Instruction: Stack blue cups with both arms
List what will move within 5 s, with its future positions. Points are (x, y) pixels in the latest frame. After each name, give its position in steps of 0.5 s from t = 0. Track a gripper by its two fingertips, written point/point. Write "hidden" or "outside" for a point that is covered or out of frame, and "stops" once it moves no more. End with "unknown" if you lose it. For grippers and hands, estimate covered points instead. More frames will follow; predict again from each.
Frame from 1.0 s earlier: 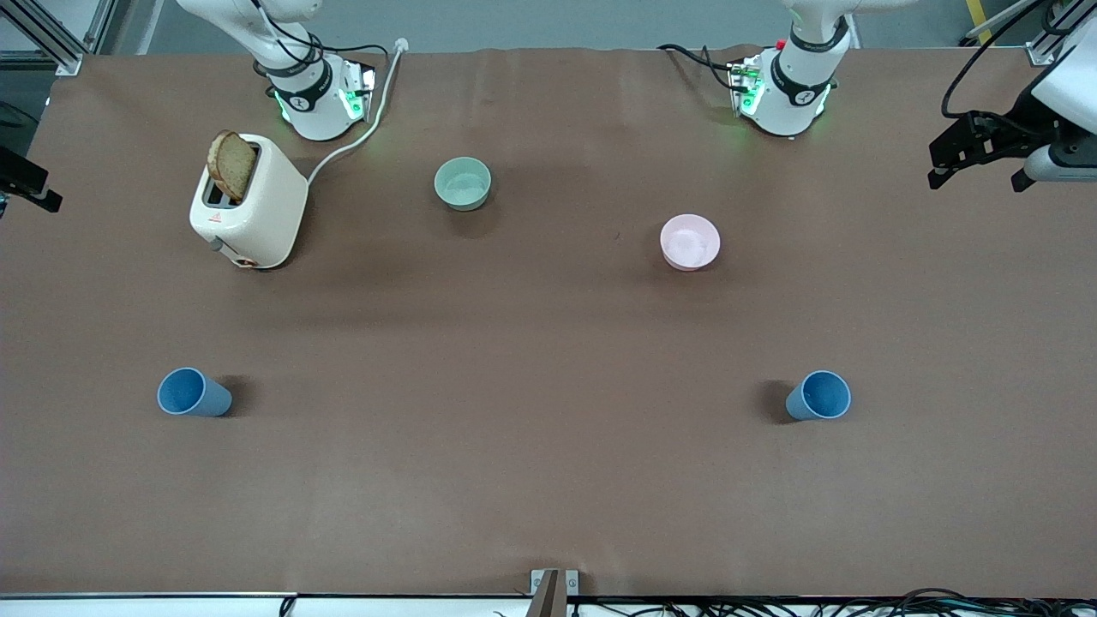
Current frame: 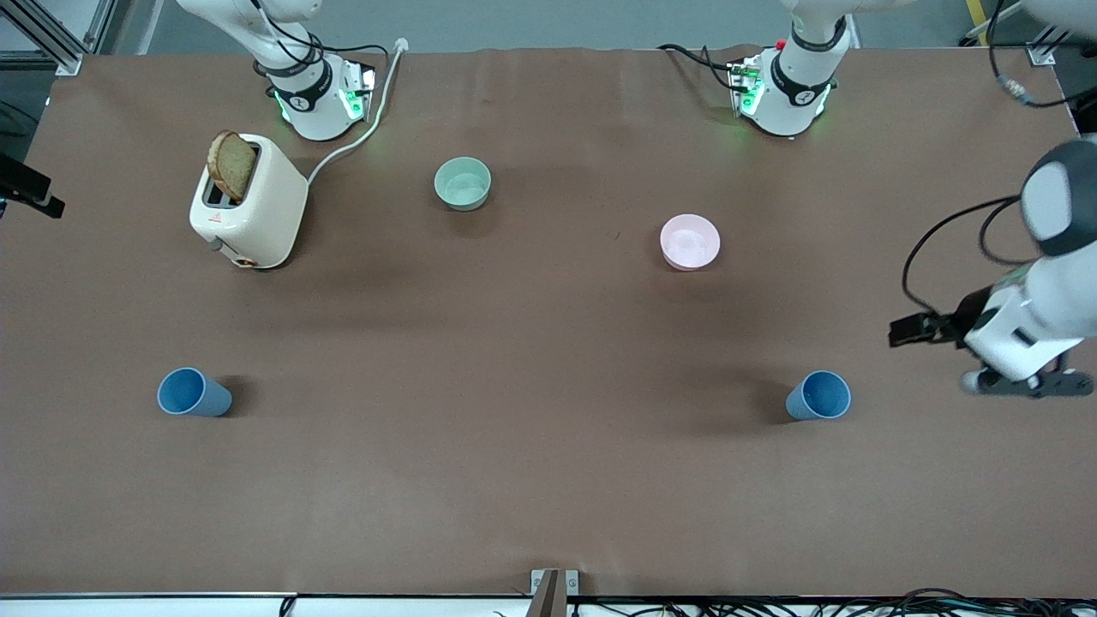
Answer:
blue cup: (819, 396) (818, 396) (785, 385) (696, 356) (608, 326) (580, 320) (567, 319) stops
blue cup: (194, 392) (194, 392) (194, 392) (195, 392) (195, 392) (236, 380) (286, 365) (365, 346) (462, 327) (511, 314) (550, 305)
robot's left gripper: (894, 341)/(954, 342) (829, 392)/(876, 390) (829, 390)/(841, 389) (803, 387)/(805, 387) (630, 325)/(632, 324) (575, 316)/(578, 315) (576, 336)/(606, 323) (761, 297)/(828, 279) (891, 235)/(973, 226) (931, 212)/(1009, 210) (925, 204)/(1003, 204)
robot's right gripper: outside/(59, 213) (27, 303)/(92, 308) (86, 371)/(141, 375) (135, 396)/(181, 397) (158, 396)/(181, 396) (170, 388)/(172, 387) (202, 364)/(204, 364) (338, 345)/(341, 346) (464, 321)/(466, 321) (522, 307)/(524, 307) (530, 296)/(532, 297)

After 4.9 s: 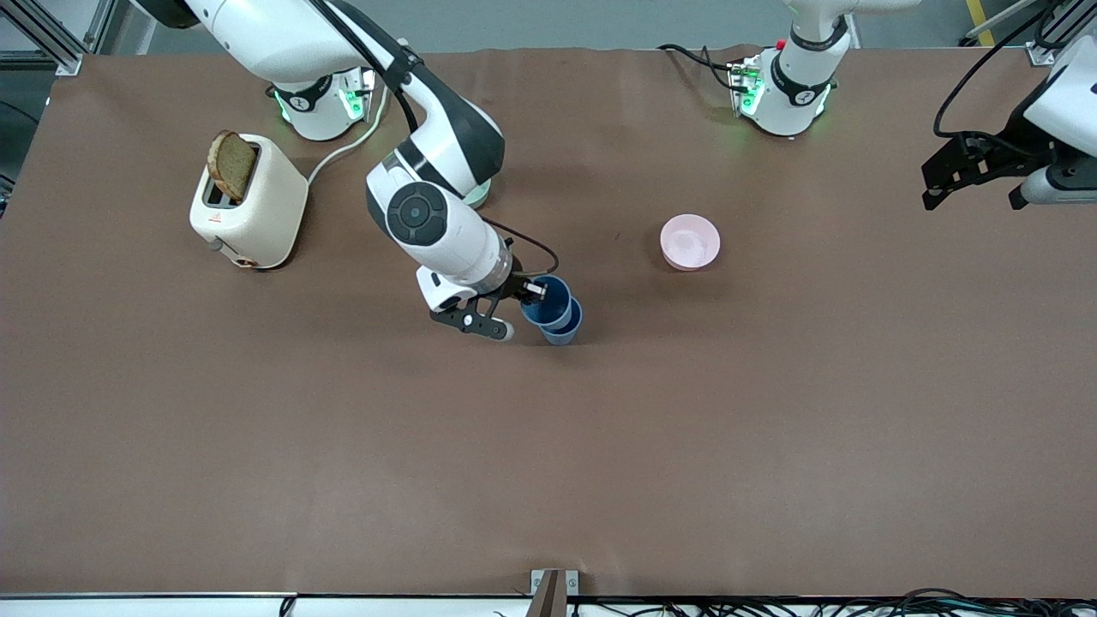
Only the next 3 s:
robot's right gripper: (527, 298)/(529, 299) (534, 303)/(537, 304) (526, 306)/(547, 312) (366, 325)/(418, 340) (162, 298)/(219, 311) (39, 235)/(106, 242) outside/(46, 204)

